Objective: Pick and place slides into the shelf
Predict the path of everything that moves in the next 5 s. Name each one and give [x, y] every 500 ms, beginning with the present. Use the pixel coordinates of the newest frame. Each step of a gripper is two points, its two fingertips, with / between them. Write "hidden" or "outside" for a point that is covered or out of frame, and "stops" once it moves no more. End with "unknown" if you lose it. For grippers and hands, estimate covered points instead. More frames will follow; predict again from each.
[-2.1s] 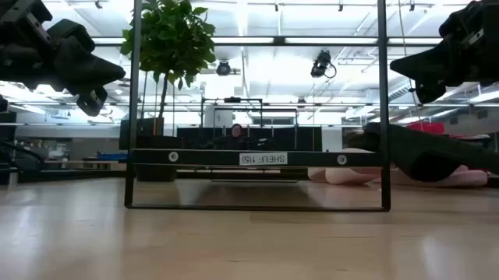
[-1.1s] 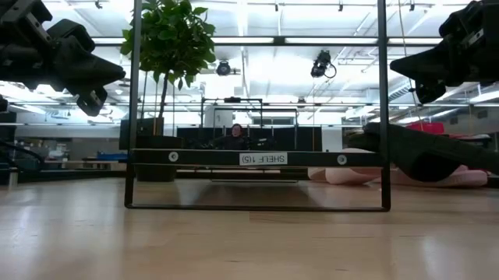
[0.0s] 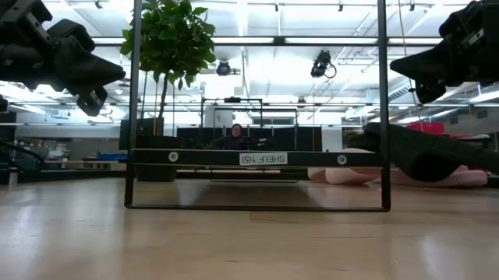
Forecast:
robot's left gripper: [123, 77]/[122, 74] [123, 77]/[122, 74] [123, 76]/[122, 74] [124, 77]/[122, 73] [123, 77]/[122, 74] [123, 77]/[122, 74] [123, 77]/[122, 74] [123, 76]/[122, 74] [126, 76]/[125, 75] [134, 37]/[134, 36] outside
robot's right gripper: [392, 66]/[391, 66] [392, 66]/[391, 66] [392, 66]/[391, 66] [392, 66]/[391, 66] [392, 66]/[391, 66] [392, 66]/[391, 66] [392, 66]/[391, 66] [392, 66]/[391, 66] [392, 65]/[391, 66] [391, 30]/[391, 31] outside

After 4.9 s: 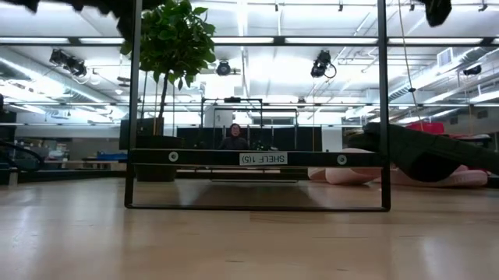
robot's right gripper: outside outside outside [409, 19]/[410, 21] [409, 20]/[411, 22] [410, 24]/[411, 26] [392, 29]/[393, 30] [392, 51]/[396, 54] [382, 87]/[390, 92] [377, 111]/[391, 118] [375, 123]/[388, 127]

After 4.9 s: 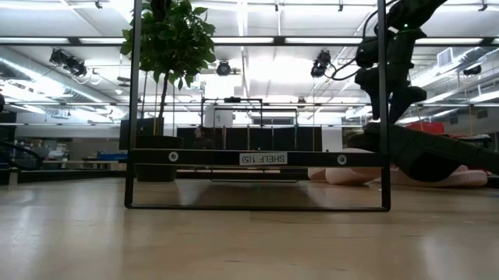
dark green slide sandal: [371, 142] [371, 142] [371, 142] [371, 142] [370, 141] [369, 139] [368, 139] [364, 134] [359, 137] [356, 142] [356, 142]
dark green slide sandal: [438, 153] [438, 153] [438, 153] [438, 153] [438, 151] [438, 149] [437, 149] [436, 141] [434, 145] [432, 154] [432, 154]
robot's right gripper: [375, 120]/[389, 125] [378, 133]/[391, 133] [381, 133]/[393, 132] [382, 133]/[393, 131] [382, 136]/[394, 134] [389, 147]/[400, 144] [388, 147]/[399, 145] [378, 141]/[388, 143] [376, 133]/[378, 134] [365, 126]/[365, 126] [351, 108]/[354, 109]

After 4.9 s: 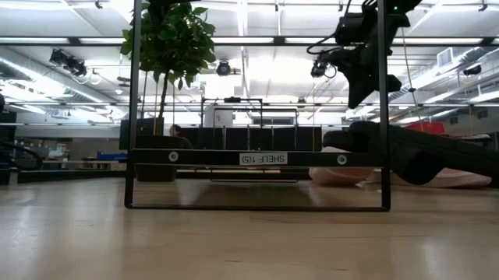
dark green slide sandal: [356, 142] [356, 142] [356, 142] [356, 142] [361, 128] [357, 98] [352, 61] [370, 38] [394, 41] [392, 48] [350, 47]
dark green slide sandal: [432, 154] [432, 154] [432, 154] [432, 154] [438, 140] [443, 148] [446, 160] stops
robot's left gripper: outside [199, 2]/outside [198, 2]/outside [199, 2]/[199, 0] [198, 3]/[198, 1] [198, 3]/[198, 1] [198, 3]/[198, 1] [193, 11]/[193, 10] outside outside outside
robot's right gripper: [350, 107]/[351, 108] [353, 106]/[361, 111] [362, 121]/[373, 124] [361, 137]/[371, 137] [372, 143]/[373, 142] [367, 110]/[367, 110] [356, 72]/[357, 73] [384, 34]/[385, 35] [409, 47]/[410, 48] [429, 52]/[431, 52] [382, 45]/[384, 45]

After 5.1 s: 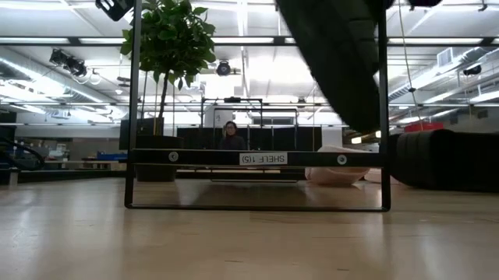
dark green slide sandal: [331, 47] [313, 62] [318, 68] [314, 68] [308, 69] [299, 72] [292, 73] [284, 93] [275, 118] [273, 123] [273, 123]
black metal shelf: [258, 101] [258, 101] [258, 101] [258, 101] [258, 101] [258, 101] [251, 101] [247, 101] stops
robot's right gripper: [365, 47]/[367, 47] [355, 63]/[357, 63] [361, 71]/[363, 71] [358, 74]/[360, 74] [351, 76]/[352, 76] [339, 79]/[341, 79] [330, 76]/[333, 77] [319, 74]/[332, 76] [300, 69]/[326, 74] [322, 86]/[345, 87] [366, 58]/[385, 58]

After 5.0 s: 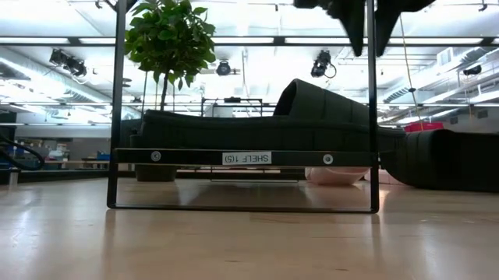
dark green slide sandal: [448, 160] [448, 160] [448, 160] [448, 160] [448, 160] [448, 160] [448, 159] [445, 154] [426, 128] [392, 102] [350, 92]
robot's right gripper: [366, 58]/[385, 58] [430, 70]/[449, 69] [424, 117]/[439, 118] [392, 127]/[411, 130] [386, 143]/[404, 144] [385, 147]/[399, 147] [386, 147]/[397, 148] [390, 146]/[394, 146] [394, 114]/[398, 115] [394, 72]/[398, 75] [378, 66]/[382, 70]

